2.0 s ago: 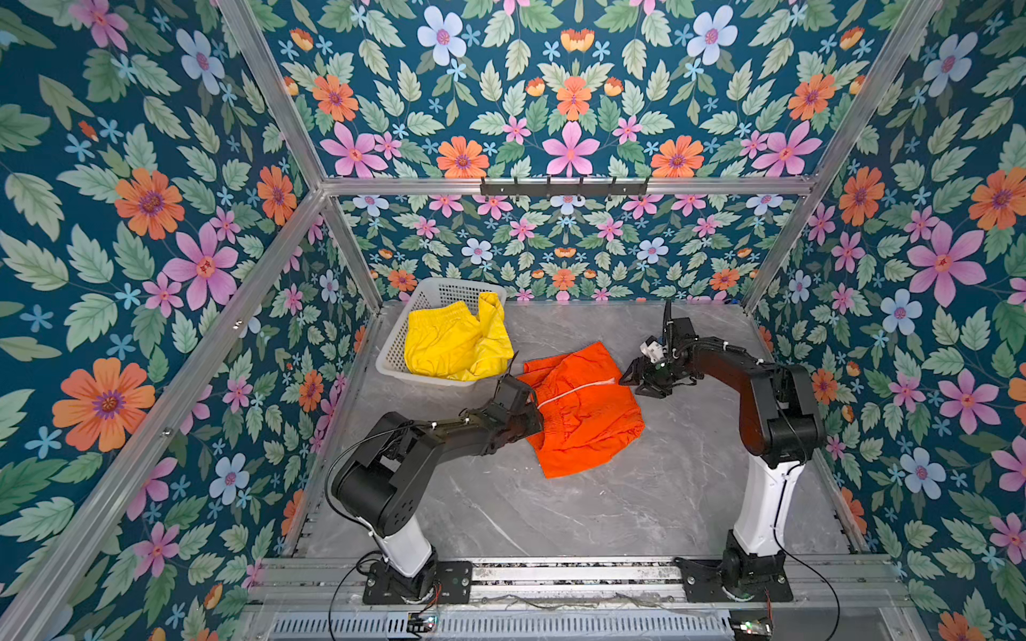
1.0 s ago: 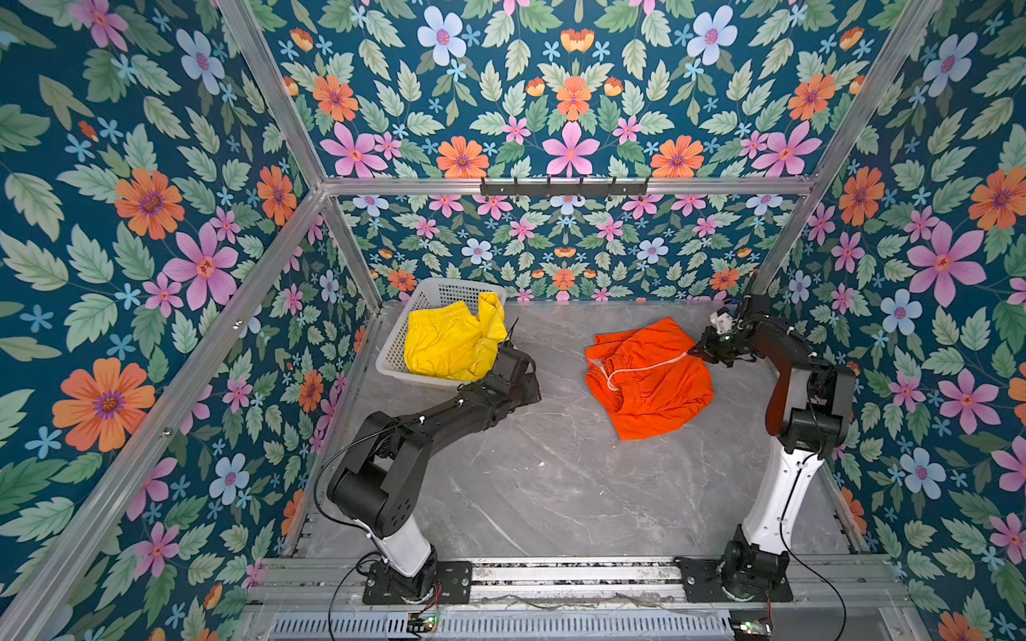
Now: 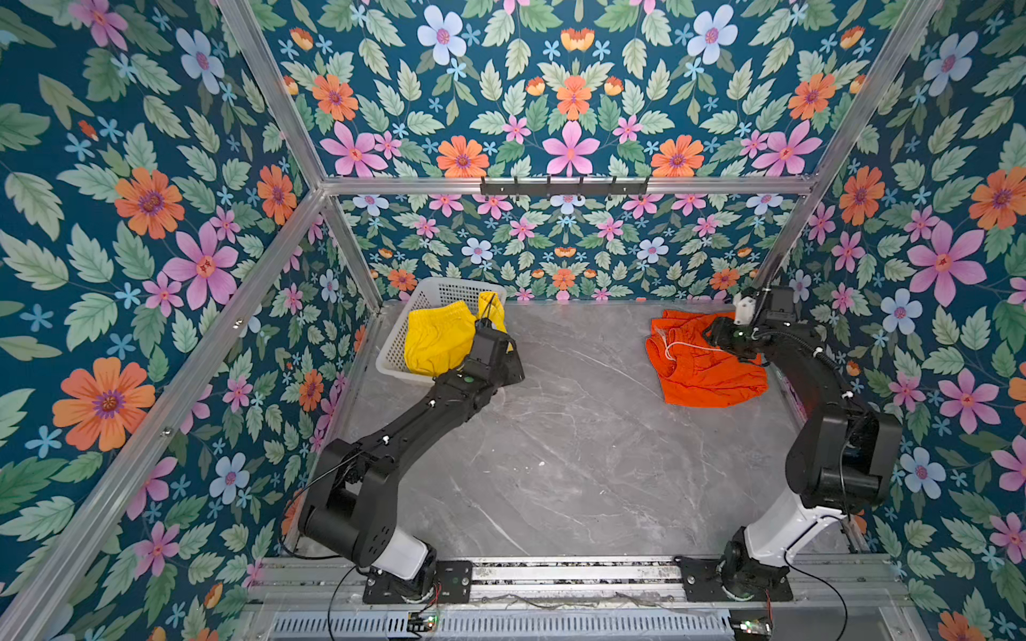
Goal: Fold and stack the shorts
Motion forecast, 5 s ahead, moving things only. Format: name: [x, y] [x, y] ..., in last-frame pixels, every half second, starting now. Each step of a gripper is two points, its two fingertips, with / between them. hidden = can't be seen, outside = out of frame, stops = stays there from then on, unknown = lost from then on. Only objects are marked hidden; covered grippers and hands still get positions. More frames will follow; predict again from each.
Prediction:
yellow shorts: [459, 340] [460, 340] [460, 340] [461, 337] [480, 303] [555, 382] [572, 397] [573, 397] [579, 396] [582, 396] [606, 434]
robot's left gripper: [497, 367]/[518, 362] [442, 339]/[464, 331] [426, 344]/[450, 337] [438, 335]/[440, 335] [465, 272]/[467, 272] [535, 344]/[536, 346] [557, 355]/[558, 358] [559, 346]/[560, 349] [566, 348]/[567, 351] [554, 331]/[567, 346] [494, 337]/[517, 340]
robot's right gripper: [704, 333]/[723, 341] [617, 373]/[635, 376] [605, 378]/[624, 380] [607, 378]/[627, 379] [605, 338]/[624, 337] [605, 341]/[619, 326] [594, 382]/[602, 363] [608, 397]/[620, 373] [588, 385]/[603, 364] [603, 355]/[605, 353] [620, 388]/[621, 386]

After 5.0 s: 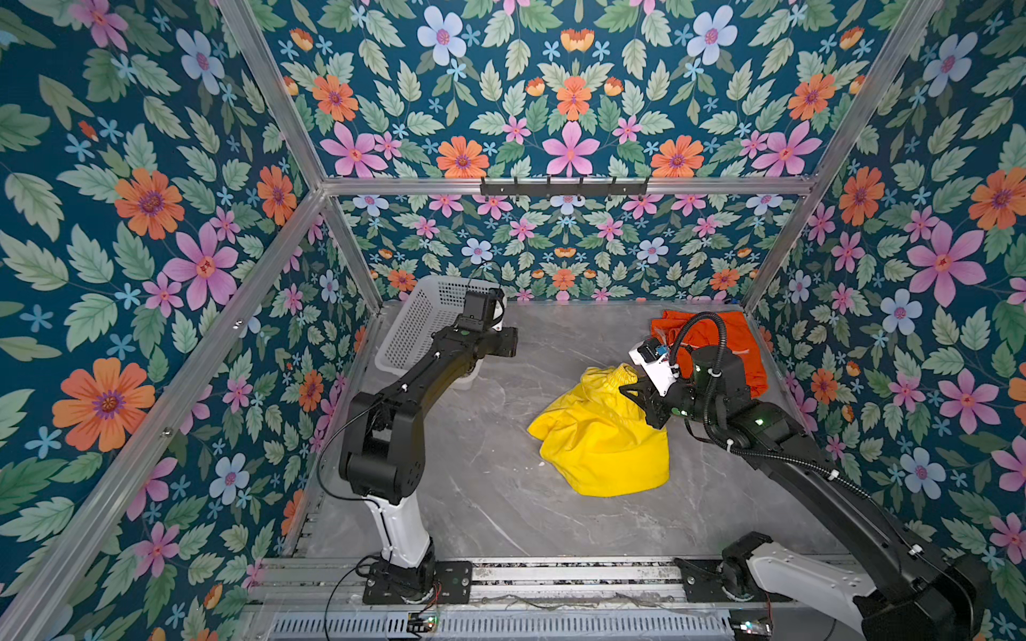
yellow shorts: [606, 434] [606, 436] [606, 436] [597, 441] [596, 452] [606, 470] [606, 470] [578, 410] [533, 355] [540, 383] [561, 401]
grey plastic basket: [441, 329] [438, 329] [424, 332] stops
robot's left gripper: [494, 337]/[517, 340] [476, 348]/[493, 348] [467, 351]/[479, 349] [454, 336]/[476, 331] [501, 323]/[520, 337] [577, 369]/[578, 400] [605, 399]/[599, 426] [588, 387]/[589, 389] [522, 271]/[524, 272] [588, 372]/[590, 373] [549, 355]/[574, 360]
robot's right gripper: [620, 388]/[621, 386] [615, 393]/[616, 391] [615, 394]/[617, 392] [611, 390]/[612, 388] [619, 392]/[618, 388] [624, 419]/[623, 416] [621, 415]/[620, 412] [624, 403]/[627, 367] [616, 363]/[643, 346] [633, 387]/[658, 395] [628, 407]/[653, 423]

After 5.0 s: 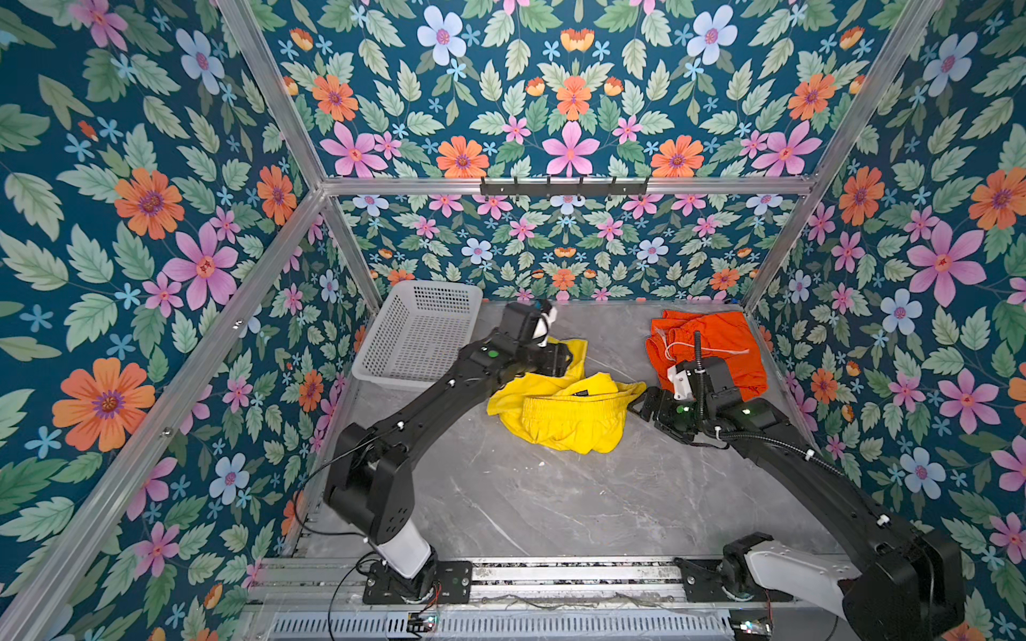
yellow shorts: [561, 401] [558, 397] [558, 397] [555, 393] [544, 420] [553, 429] [559, 429] [562, 429] [598, 401] [614, 372] [623, 363]
robot's left gripper: [550, 355]/[574, 360] [515, 379]/[538, 385] [523, 403]/[540, 409] [548, 403]/[549, 404] [600, 426]/[601, 428] [610, 417]/[627, 436] [557, 407]/[577, 414] [551, 401]/[572, 406] [529, 376]/[551, 380] [498, 383]/[524, 390] [514, 415]/[531, 431]
robot's right gripper: [628, 407]/[653, 423] [605, 399]/[627, 419] [596, 401]/[617, 421] [590, 389]/[609, 407] [610, 361]/[629, 382] [647, 423]/[670, 444] [619, 451]/[641, 470] [614, 454]/[622, 461] [613, 357]/[614, 359] [633, 308]/[634, 308] [652, 278]/[654, 278]

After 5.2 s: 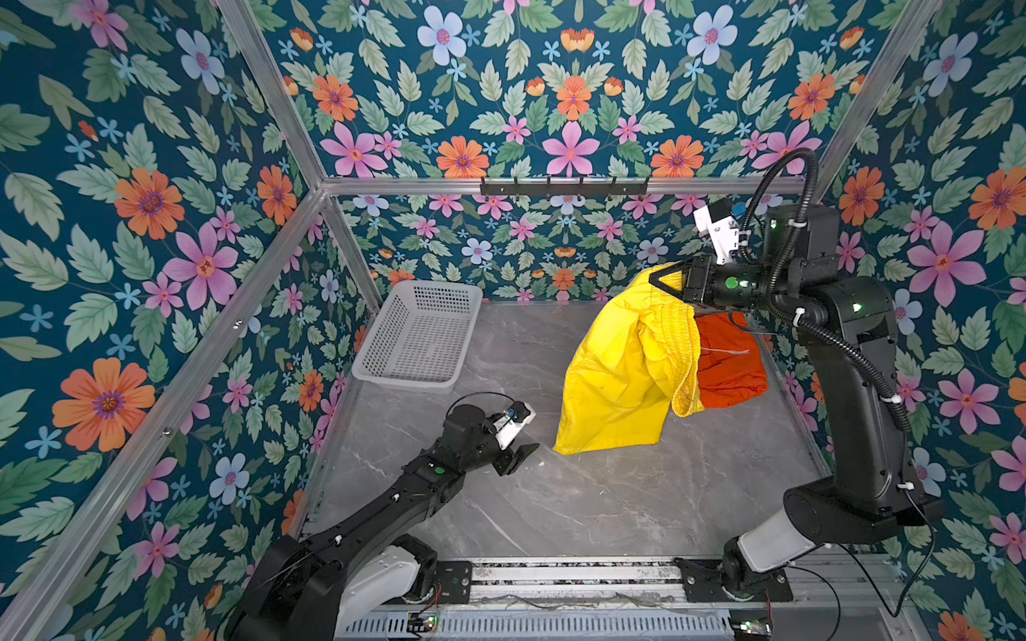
yellow shorts: [630, 364] [625, 356] [625, 359] [623, 357] [612, 354] [598, 351] [580, 347] [574, 288] [587, 385] [588, 431] [593, 429]
robot's left gripper: [521, 424]/[537, 444] [547, 431]/[558, 454] [549, 433]/[560, 448] [556, 428]/[556, 428] [484, 369]/[485, 369] [405, 320]/[406, 321] [417, 306]/[419, 307] [428, 244]/[429, 245] [455, 397]/[456, 398] [453, 467]/[454, 468] [450, 448]/[450, 449]
robot's right gripper: [651, 276]/[653, 277] [649, 276]/[650, 277] [647, 277]/[649, 278] [658, 273]/[660, 274] [711, 280]/[713, 282] [696, 328]/[697, 329] [667, 315]/[668, 317] [663, 242]/[664, 243] [651, 417]/[652, 418] [656, 505]/[657, 507] [668, 516]/[670, 519]

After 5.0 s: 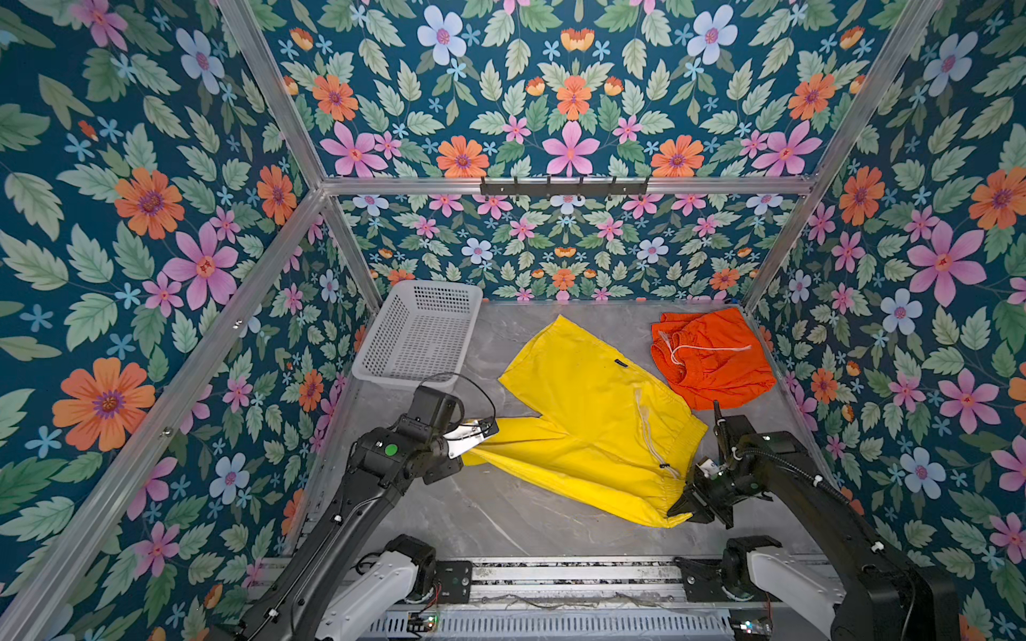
yellow shorts: [593, 429] [585, 416] [580, 413] [585, 399] [590, 396] [594, 395] [598, 396] [599, 397] [603, 397] [603, 397] [595, 409]
robot's left gripper: [450, 448]/[450, 449] [449, 385]/[450, 386] [459, 376]/[459, 378] [498, 323]/[498, 324] [511, 311]/[511, 312] [529, 305]/[529, 306] [550, 312]/[551, 313] [555, 312]/[564, 329] [534, 315]/[550, 328] [531, 360]/[547, 362] [508, 390]/[525, 389]
robot's right gripper: [668, 516]/[670, 519] [678, 469]/[680, 471] [674, 491]/[676, 494] [675, 467]/[676, 469] [677, 451]/[678, 454] [681, 446]/[682, 449] [681, 448]/[682, 451] [687, 429]/[689, 441] [707, 395]/[716, 414] [656, 432]/[668, 447] [659, 451]/[670, 465]

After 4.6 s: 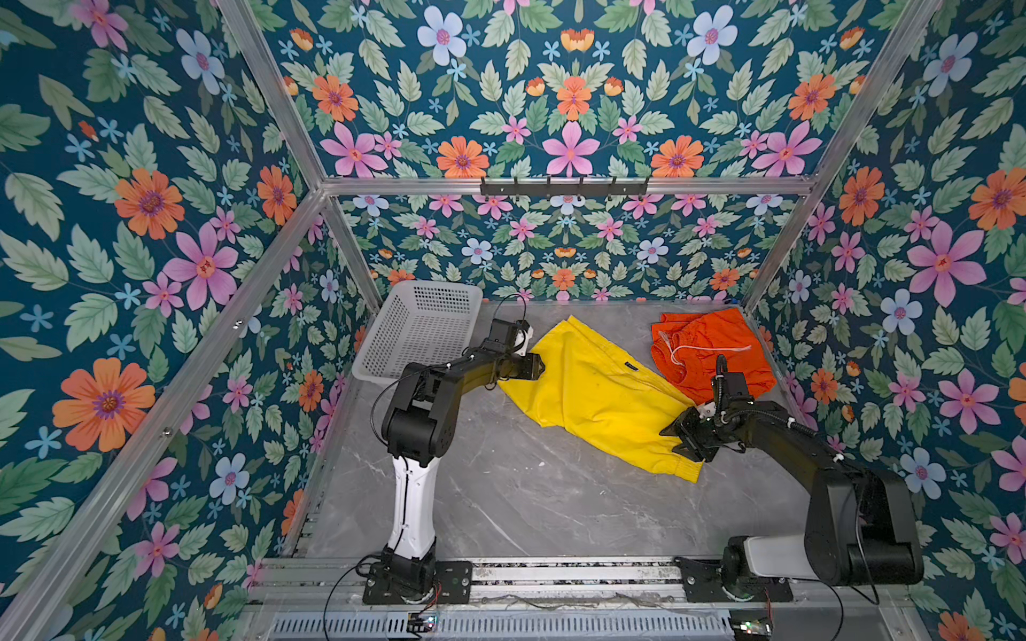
yellow shorts: [603, 397] [592, 412] [582, 427] [574, 439] [573, 439] [572, 436] [572, 427] stops
robot's left gripper: [528, 367]/[543, 368] [502, 400]/[519, 398] [476, 410]/[495, 405] [487, 368]/[502, 366] [495, 374]/[508, 373] [500, 367]/[500, 367] [498, 347]/[498, 347] [500, 344]/[509, 343] [484, 376]/[499, 374] [463, 431]/[483, 425] [456, 439]/[477, 433]
robot's right gripper: [660, 434]/[671, 449] [658, 455]/[670, 470] [656, 419]/[669, 431] [637, 438]/[649, 449] [635, 440]/[647, 452] [635, 441]/[647, 452] [639, 442]/[651, 454] [641, 418]/[653, 431] [639, 431]/[652, 444] [638, 457]/[652, 470] [639, 461]/[653, 474]

